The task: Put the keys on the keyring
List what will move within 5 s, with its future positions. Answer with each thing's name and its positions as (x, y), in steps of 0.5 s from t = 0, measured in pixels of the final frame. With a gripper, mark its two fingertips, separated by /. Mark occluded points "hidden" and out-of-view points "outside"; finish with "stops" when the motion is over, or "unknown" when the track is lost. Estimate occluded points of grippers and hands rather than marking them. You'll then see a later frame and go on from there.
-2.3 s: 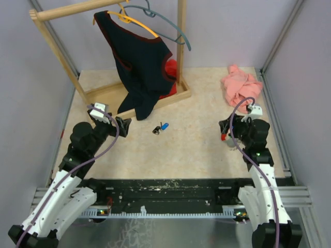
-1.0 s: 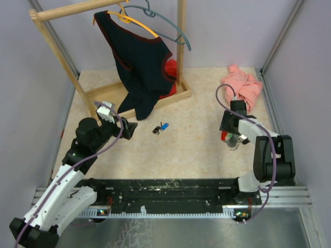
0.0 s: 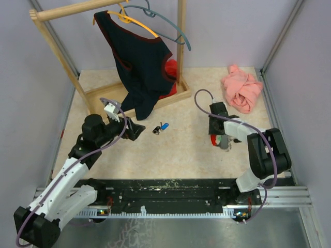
red-handled keyring holder with tagged keys: (221, 140) (209, 142) (200, 142) (198, 142) (194, 141) (185, 136) (180, 136) (178, 132) (170, 127) (163, 126) (164, 130)
robot's left gripper: (131, 121)/(144, 126) (144, 130)/(153, 132) (146, 132)/(155, 134) (146, 133)/(155, 135) (152, 136)/(160, 137) (164, 137)/(171, 137) (172, 138)/(177, 137) (173, 134)/(173, 134) (163, 123)/(163, 123) (156, 126)/(156, 126) (159, 128)/(159, 128)
robot's right gripper: (212, 133)/(216, 133) (190, 137)/(192, 137) (199, 140)/(209, 139) (199, 141)/(208, 140) (196, 141)/(201, 141) (187, 136)/(192, 136) (183, 137)/(188, 136) (181, 135)/(186, 134) (180, 133)/(188, 129) (172, 140)/(177, 134) (167, 141)/(169, 138)

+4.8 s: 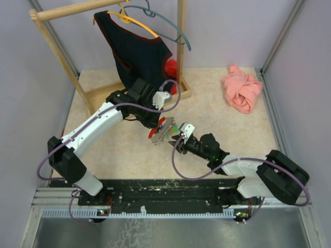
red-handled keyring holder with tagged keys: (163, 130) (167, 130) (168, 130) (170, 130) (171, 129) (170, 131) (167, 136) (166, 143) (167, 147) stops
robot's left gripper: (157, 128)/(157, 128) (162, 127)/(162, 127) (163, 128)/(163, 128) (165, 127)/(165, 127) (166, 127)/(166, 127) (165, 127)/(165, 127) (161, 132)/(161, 132) (155, 143)/(157, 144) (147, 144)/(153, 146) (155, 142)/(160, 145) (163, 148)/(166, 153)
robot's right gripper: (169, 141)/(171, 137) (166, 142)/(167, 139) (169, 143)/(170, 141) (168, 141)/(170, 139) (169, 139)/(170, 137) (170, 139)/(171, 139) (173, 145)/(173, 144) (173, 150)/(173, 150) (170, 148)/(171, 147) stops

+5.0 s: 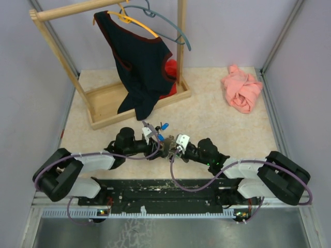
robot's left gripper: (163, 147)/(165, 153) (166, 148)/(168, 152) (169, 151)/(169, 153) (170, 151)/(170, 151) (168, 152)/(168, 152) stops
robot's right gripper: (171, 149)/(171, 149) (170, 151)/(170, 151) (169, 151)/(169, 150) (171, 150)/(172, 148) (173, 151)/(174, 147) (170, 153)/(172, 149) (168, 158)/(168, 155) (168, 156)/(169, 152) (171, 151)/(172, 146) (170, 152)/(171, 148) (169, 154)/(170, 151)

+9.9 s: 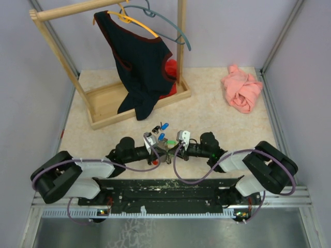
red-handled keyring holder with tagged keys: (163, 150) (162, 148) (161, 147) (160, 146) (159, 145) (159, 144) (157, 141) stops
key with blue tag: (164, 126) (164, 126) hidden hidden hidden (172, 125) (172, 124) hidden hidden (182, 135) (189, 137)
robot's left gripper: (167, 152)/(167, 152) (166, 152)/(166, 152) (162, 152)/(162, 152) (157, 151)/(157, 151) (156, 151)/(156, 151) (157, 149)/(157, 149) (156, 145)/(156, 145) stops
robot's right gripper: (168, 151)/(168, 151) (170, 152)/(172, 147) (166, 135)/(171, 129) (161, 131)/(166, 127) (165, 126)/(167, 124) (183, 136)/(184, 135) (179, 138)/(182, 135) (173, 129)/(175, 127) (172, 127)/(172, 126) (177, 127)/(177, 127) (192, 131)/(192, 131)

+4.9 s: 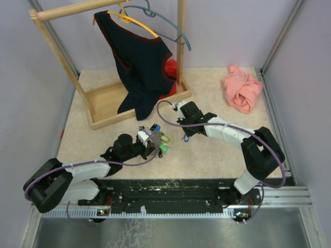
key with blue tag: (185, 138) (195, 136) (189, 139) (183, 143) (180, 145) (180, 145) (183, 143) (190, 140) (195, 140) stops
robot's right gripper: (187, 132)/(187, 132) (195, 133)/(196, 132) (180, 140)/(182, 139) (180, 137)/(185, 135) (182, 143)/(185, 141) (178, 139)/(183, 136) (177, 140)/(182, 136) (193, 137)/(198, 136) (192, 135)/(195, 135) (194, 134)/(196, 134) (195, 137)/(196, 137)

